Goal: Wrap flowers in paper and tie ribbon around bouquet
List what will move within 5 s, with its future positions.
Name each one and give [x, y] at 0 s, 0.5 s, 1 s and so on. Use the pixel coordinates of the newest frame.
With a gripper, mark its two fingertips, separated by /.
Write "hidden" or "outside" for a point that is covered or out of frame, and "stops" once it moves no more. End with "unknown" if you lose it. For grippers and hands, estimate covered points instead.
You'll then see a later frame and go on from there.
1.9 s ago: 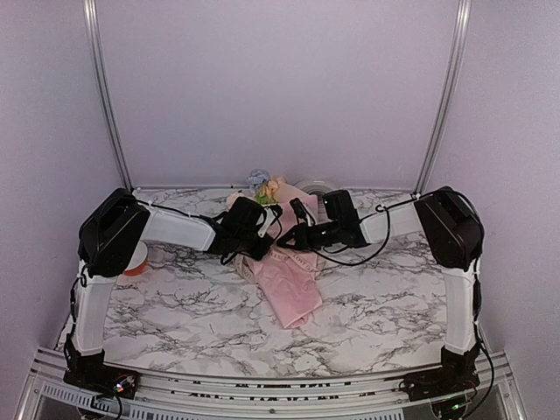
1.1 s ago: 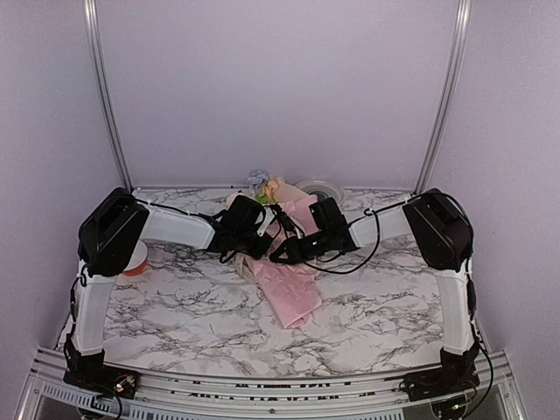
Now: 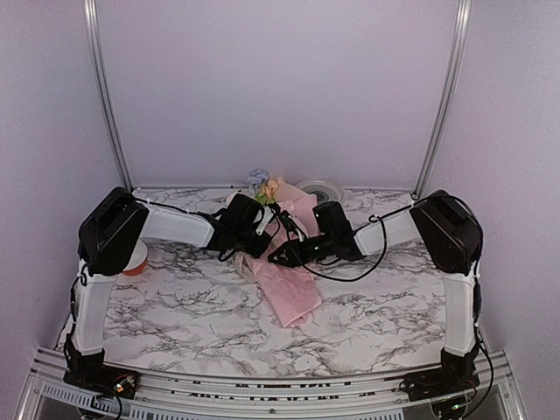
cream printed ribbon: [264, 258] [263, 256] [262, 255] [261, 254] [261, 253] [264, 250] [275, 248] [276, 253] [274, 252] [270, 253] [270, 251]
robot's left gripper: [264, 239]/[264, 240] [262, 238]/[274, 248] [264, 222]/[277, 236] [221, 237]/[231, 244] [232, 257]/[233, 257] [223, 253]/[223, 253] [210, 248]/[210, 248] [184, 249]/[184, 249] [163, 235]/[163, 235] [144, 240]/[144, 240] [139, 239]/[139, 238]
robot's right gripper: [269, 260]/[274, 258] [276, 264]/[276, 264] [280, 263]/[280, 263] [280, 263]/[280, 263] [281, 263]/[281, 263] [302, 239]/[302, 239] [337, 238]/[337, 238] [408, 261]/[408, 261] [430, 261]/[430, 261] [430, 266]/[430, 266] [430, 266]/[430, 267]

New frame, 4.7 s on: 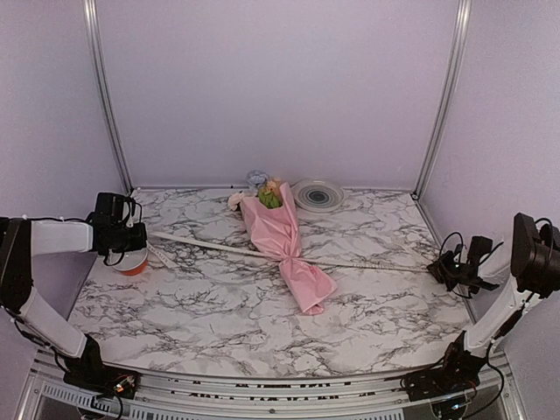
cream printed ribbon: [267, 255] [272, 247] [277, 240] [274, 218] [262, 199] [258, 194] [271, 224] [283, 254] [283, 254] [286, 253] [304, 263]
robot's left gripper: [142, 238]/[142, 238] [139, 239]/[139, 239] [191, 206]/[191, 206] [219, 196]/[219, 196] [175, 165]/[175, 165] [172, 166]/[172, 166] [198, 181]/[198, 181] [207, 178]/[207, 178] [214, 178]/[214, 178] [213, 170]/[213, 170] [241, 246]/[244, 258]
robot's right gripper: [430, 266]/[430, 266] [430, 266]/[430, 267] [364, 185]/[364, 185] [312, 142]/[312, 142] [305, 132]/[305, 132] [297, 141]/[297, 140] [353, 191]/[355, 192] [355, 218]/[384, 218] [246, 223]/[251, 201] [249, 244]/[249, 239] [268, 231]/[268, 231]

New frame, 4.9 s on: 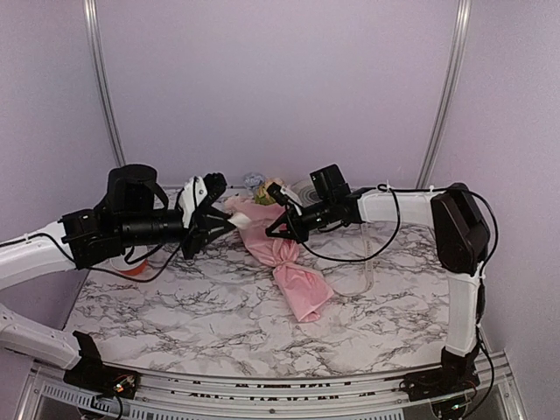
robot's left gripper: [233, 222]/[236, 227] [243, 284]/[246, 310] [264, 241]/[271, 251] [275, 253]/[275, 253] [275, 261]/[278, 265] [260, 242]/[269, 256] [274, 244]/[280, 258] [279, 241]/[286, 257] [282, 248]/[283, 248] stops
robot's right gripper: [267, 235]/[267, 234] [268, 224]/[268, 224] [267, 228]/[267, 228] [269, 229]/[270, 226] [270, 228]/[270, 228] [269, 230]/[270, 230] [270, 229]/[270, 229] [270, 228]/[270, 228] [274, 228]/[275, 226] [352, 215]/[371, 214] [362, 248]/[374, 246]

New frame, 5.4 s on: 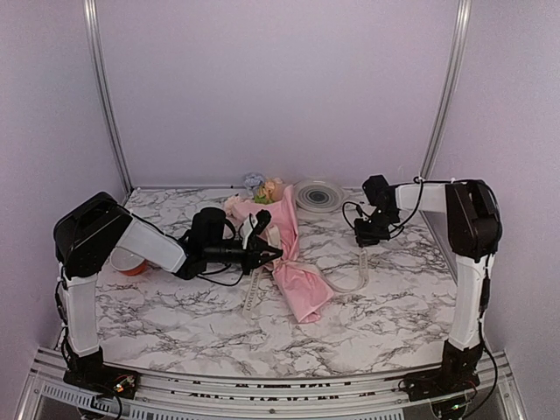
cream printed ribbon: [301, 272] [283, 258] [265, 243] [274, 218] [243, 242] [240, 254] [243, 268] stops
robot's left gripper: [281, 253]/[281, 253] [282, 259]/[282, 259] [280, 271]/[280, 271] [278, 271]/[278, 272] [278, 271]/[278, 271] [278, 271]/[278, 271] [280, 268]/[280, 268] [279, 266]/[279, 266] [254, 248]/[267, 259] [188, 264]/[208, 270] [206, 280]/[206, 280]
robot's right gripper: [359, 245]/[359, 245] [271, 153]/[272, 153] [218, 174]/[218, 174] [267, 135]/[267, 135] [208, 161]/[209, 161] [204, 190]/[222, 176] [286, 203]/[291, 194] [269, 252]/[269, 250] [277, 243]/[277, 243] stops

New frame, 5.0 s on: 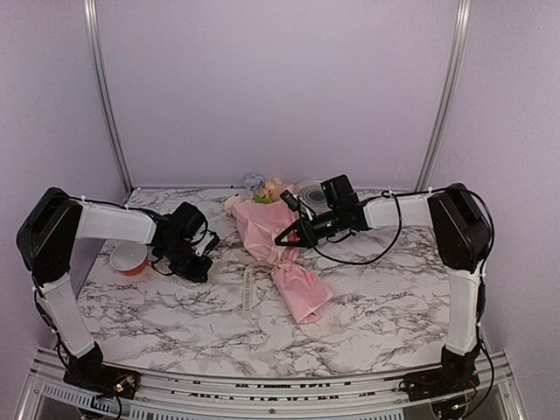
cream printed ribbon: [243, 270] [258, 271] [274, 270] [278, 280] [279, 282] [279, 282] [279, 282] [278, 281] stops
robot's left gripper: [206, 280]/[206, 280] [287, 239]/[287, 239] [335, 261]/[335, 261] [328, 283]/[328, 283] [322, 270]/[328, 292] [272, 237]/[281, 251] [255, 241]/[269, 253] [257, 242]/[269, 252] [266, 242]/[266, 242] [263, 247]/[263, 247] [262, 248]/[262, 248]
robot's right gripper: [276, 243]/[276, 243] [275, 240]/[275, 240] [275, 233]/[275, 233] [277, 232]/[277, 232] [277, 232]/[277, 232] [273, 231]/[273, 231] [265, 236]/[265, 236] [258, 234]/[258, 234] [258, 235]/[262, 235] [269, 246]/[274, 244] [269, 261]/[270, 260]

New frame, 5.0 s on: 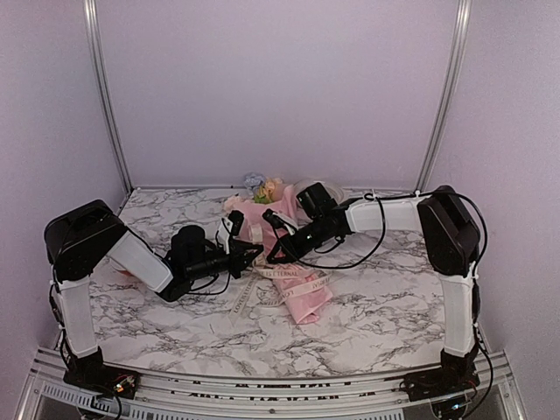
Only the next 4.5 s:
robot's right gripper: [269, 261]/[271, 260] [274, 256]/[275, 255] [283, 253]/[283, 253] [283, 265]/[283, 265] [288, 249]/[294, 247] [282, 259]/[283, 259] [273, 270]/[274, 270] [266, 271]/[267, 270] [264, 275]/[267, 275] [261, 279]/[267, 275]

